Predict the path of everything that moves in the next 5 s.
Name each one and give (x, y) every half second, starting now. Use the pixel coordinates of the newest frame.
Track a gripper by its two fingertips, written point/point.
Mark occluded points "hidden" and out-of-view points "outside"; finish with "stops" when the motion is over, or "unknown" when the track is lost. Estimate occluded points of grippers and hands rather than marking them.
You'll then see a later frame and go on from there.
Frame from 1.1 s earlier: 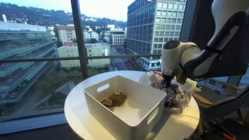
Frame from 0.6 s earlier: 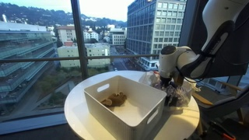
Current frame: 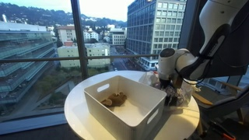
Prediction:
gripper: (164, 90)/(164, 91) (166, 85)/(163, 89) (169, 70)/(165, 79) (166, 61)/(158, 68) (158, 64)/(148, 68) (154, 75)/(142, 75) (157, 83)/(144, 83) (159, 80)/(147, 81) (159, 85)/(147, 84) (155, 85)/(145, 84) (150, 85)/(147, 85)

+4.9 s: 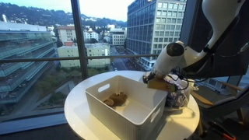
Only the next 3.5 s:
translucent plastic bag: (170, 91) (168, 88) (164, 84) (159, 82) (157, 85) (159, 87) stops
purple patterned cloth: (172, 93) (169, 89) (166, 86) (161, 85) (159, 86) stops
gripper: (152, 87)/(146, 86) (146, 76)/(146, 76) (142, 64)/(142, 64) (140, 59)/(140, 59) (133, 68)/(133, 68) (139, 83)/(134, 83) (146, 70)/(134, 71) (146, 60)/(134, 61)

